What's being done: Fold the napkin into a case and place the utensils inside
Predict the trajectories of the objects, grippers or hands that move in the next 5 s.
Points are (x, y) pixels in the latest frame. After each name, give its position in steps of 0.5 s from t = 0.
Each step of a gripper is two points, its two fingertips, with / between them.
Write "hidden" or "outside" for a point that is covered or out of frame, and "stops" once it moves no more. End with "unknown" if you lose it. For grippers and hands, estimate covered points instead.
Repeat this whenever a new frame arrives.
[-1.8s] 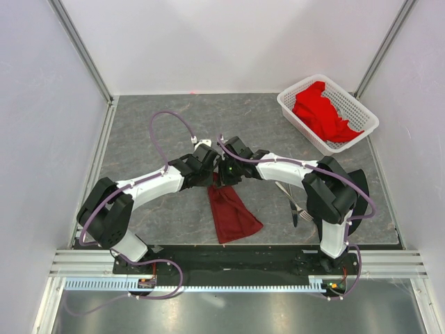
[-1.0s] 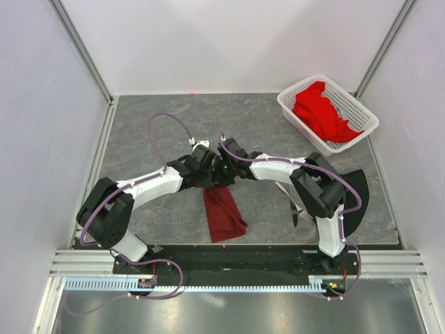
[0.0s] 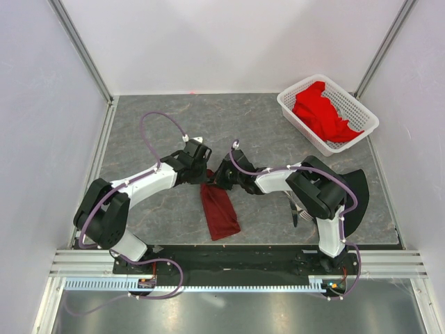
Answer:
dark red napkin: (218, 208) (216, 205) (213, 205) (212, 204) stops
robot's left gripper: (206, 180)/(206, 180) (203, 177)/(203, 177) (194, 178)/(205, 176) (190, 180)/(202, 178) (190, 179)/(200, 176) (187, 198)/(199, 194) (191, 195)/(203, 190) (187, 196)/(198, 189) (189, 192)/(200, 185) (189, 192)/(198, 185) (192, 190)/(198, 185)
robot's right gripper: (207, 183)/(207, 183) (203, 178)/(203, 178) (202, 179)/(202, 179) (200, 179)/(200, 179) (200, 179)/(200, 179) (196, 176)/(197, 176) stops

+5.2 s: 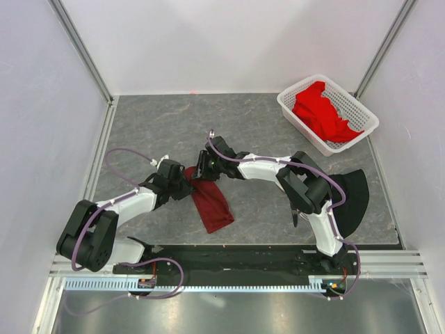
robot's left gripper: (191, 190)/(194, 188) (191, 191)/(192, 191) (193, 192)/(193, 192) (183, 179)/(186, 177) (183, 176)/(185, 175) (184, 179)/(188, 178) (185, 177)/(190, 175) (188, 178)/(188, 178) (191, 178)/(191, 178) (187, 177)/(187, 177) (187, 180)/(187, 180)
robot's right gripper: (193, 178)/(198, 179) (193, 179)/(199, 179) (190, 180)/(192, 180) (189, 179)/(189, 179) (190, 180)/(192, 180) (192, 181)/(192, 181) (193, 182)/(193, 182) (192, 181)/(192, 181) (191, 181)/(191, 181) (186, 180)/(186, 180) (193, 182)/(196, 183)

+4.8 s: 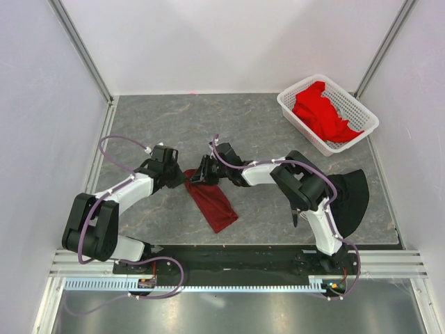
robot's right gripper: (191, 182)/(193, 182) (197, 184)/(197, 184) (191, 186)/(191, 186) (194, 183)/(194, 183) (197, 184)/(197, 184) (195, 190)/(195, 190) (205, 182)/(205, 182) (199, 185)/(199, 185) (194, 184)/(194, 184) (197, 186)/(197, 186) (207, 182)/(207, 182)

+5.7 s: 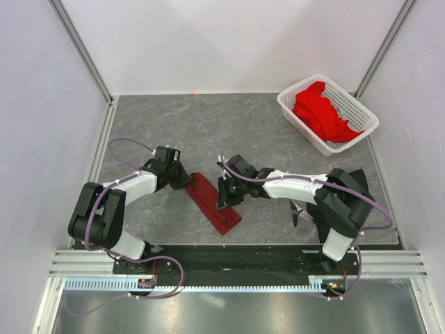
robot's left gripper: (193, 182)/(193, 182) (190, 177)/(192, 176) (204, 199)/(204, 199) (208, 214)/(208, 214) (206, 218)/(206, 218) (207, 217)/(207, 217) (203, 214)/(203, 214) (206, 203)/(206, 203) (207, 202)/(207, 202) (208, 198)/(208, 198) (187, 174)/(187, 174)
robot's right gripper: (217, 208)/(218, 208) (213, 213)/(216, 212) (212, 204)/(218, 200) (215, 211)/(220, 208) (217, 209)/(218, 209) (214, 214)/(214, 214) (213, 216)/(213, 216) (213, 215)/(213, 215) (216, 219)/(217, 218) (219, 215)/(220, 214) (215, 211)/(218, 209)

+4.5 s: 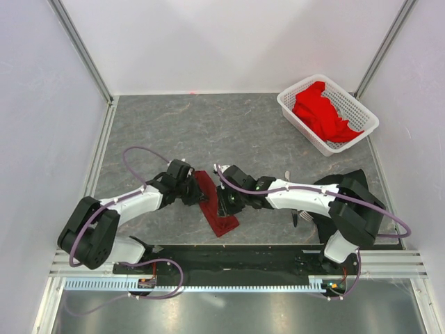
dark red napkin: (214, 203) (212, 203) (211, 205) (213, 204) (214, 205) (213, 206) (204, 208) (206, 212) (215, 205) (223, 201) (224, 202)
robot's left gripper: (208, 198)/(208, 198) (187, 174)/(187, 174) (178, 176)/(181, 174) (180, 180)/(183, 179) (176, 184)/(178, 182) (157, 184)/(162, 180) (152, 184)/(157, 180) (165, 183)/(169, 180) (179, 186)/(181, 184) (200, 190)/(202, 189) (214, 181)/(216, 180)
robot's right gripper: (219, 215)/(220, 214) (215, 211)/(218, 209) (202, 208)/(212, 202) (201, 212)/(212, 205) (205, 211)/(211, 207) (210, 209)/(210, 209) (203, 206)/(203, 206) (204, 211)/(204, 211) (216, 203)/(216, 203) (232, 196)/(238, 197) (234, 212)/(238, 210)

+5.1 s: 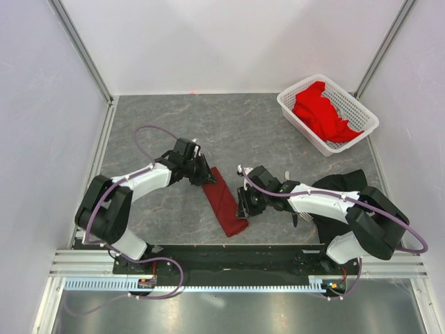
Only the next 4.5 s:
dark red napkin: (225, 202) (228, 203) (229, 203) (215, 190) stops
silver fork: (296, 203) (296, 203) (296, 203) (296, 203) (296, 203) (296, 203) (294, 202) (289, 198) (272, 197) (250, 197)
robot's left gripper: (215, 181)/(217, 181) (216, 176)/(218, 175) (212, 178)/(214, 177) (205, 182)/(207, 182) (206, 184)/(210, 183) (211, 187)/(215, 186) (212, 189)/(216, 188) (213, 192)/(218, 190) (215, 191)/(222, 190) (226, 188)/(232, 185)
robot's right gripper: (237, 216)/(240, 215) (243, 214)/(247, 213) (241, 220)/(244, 219) (222, 206)/(227, 204) (263, 182)/(285, 180) (282, 199)/(296, 199) (283, 198)/(292, 198) (286, 196)/(288, 196) (284, 193)/(284, 193) (249, 193)/(249, 193)

